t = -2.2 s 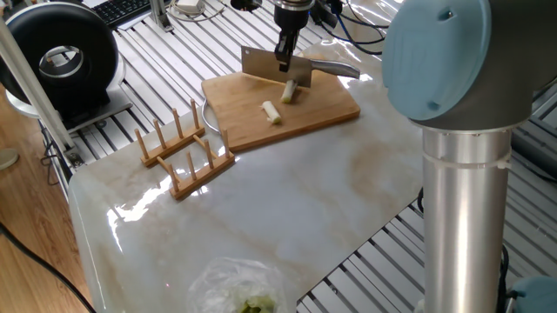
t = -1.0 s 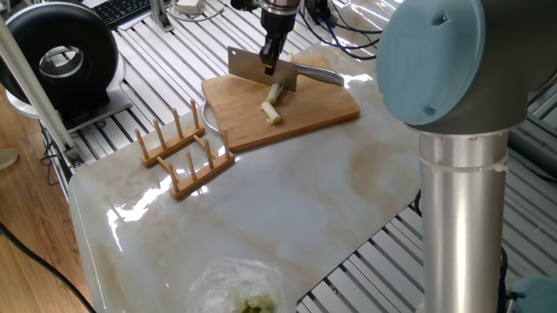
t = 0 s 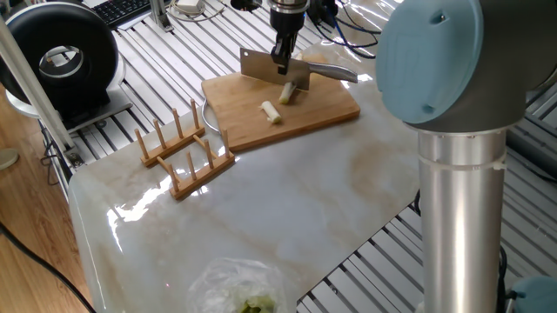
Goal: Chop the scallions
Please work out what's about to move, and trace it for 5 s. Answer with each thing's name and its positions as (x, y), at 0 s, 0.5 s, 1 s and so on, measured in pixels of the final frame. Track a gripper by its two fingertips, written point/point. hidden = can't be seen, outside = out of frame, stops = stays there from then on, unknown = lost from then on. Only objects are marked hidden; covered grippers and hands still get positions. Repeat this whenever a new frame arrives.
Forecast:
gripper: (280, 74)/(280, 74) (284, 71)/(284, 71) (276, 75)/(277, 74) (274, 71)/(274, 71) (268, 73)/(268, 73) (274, 72)/(274, 72) (278, 71)/(279, 70) stops

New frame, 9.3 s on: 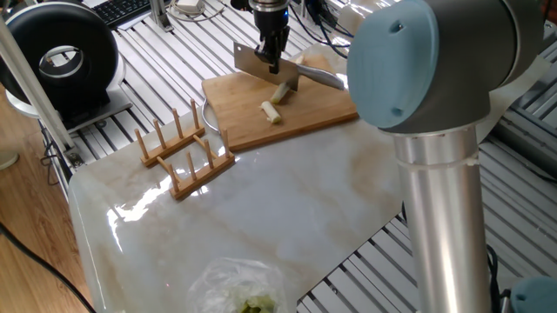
steel cleaver: (283, 69) (285, 66) (287, 64) (289, 62) (293, 64) (295, 66) (296, 70) stops
gripper: (272, 75)/(272, 75) (274, 67)/(274, 67) (275, 64)/(276, 64) (281, 66)/(281, 66) (285, 68)/(285, 68) (287, 69)/(287, 68) (287, 73)/(288, 73) (285, 78)/(285, 78) stops

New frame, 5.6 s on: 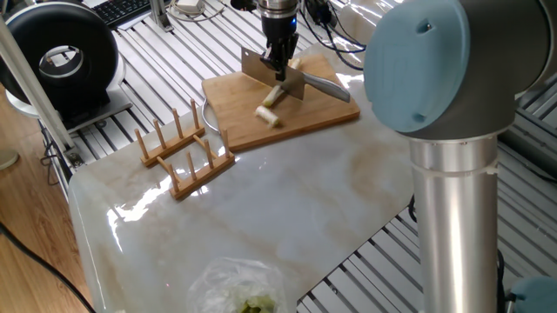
steel cleaver: (289, 76) (289, 76) (289, 72) (289, 67) (285, 68) stops
gripper: (281, 80)/(281, 79) (279, 81)/(279, 81) (281, 80)/(281, 80) (281, 71)/(281, 71) (276, 72)/(277, 72) (271, 73)/(271, 73) (266, 75)/(266, 75) (269, 74)/(269, 74) (275, 76)/(276, 76) stops

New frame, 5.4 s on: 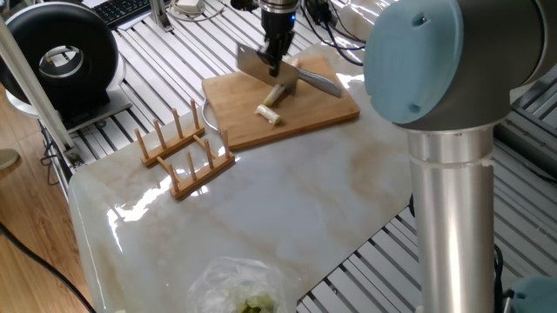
steel cleaver: (283, 71) (281, 68) (280, 66) (283, 58) (287, 47) (292, 41) (301, 34) (306, 42) (311, 50) stops
gripper: (273, 75)/(274, 74) (270, 74)/(270, 74) (270, 70)/(270, 70) (271, 64)/(271, 64) (275, 53)/(276, 53) (280, 46)/(281, 46) (289, 39)/(289, 39) (293, 43)/(293, 43) (298, 55)/(298, 54) (301, 58)/(301, 58) (300, 60)/(301, 60)

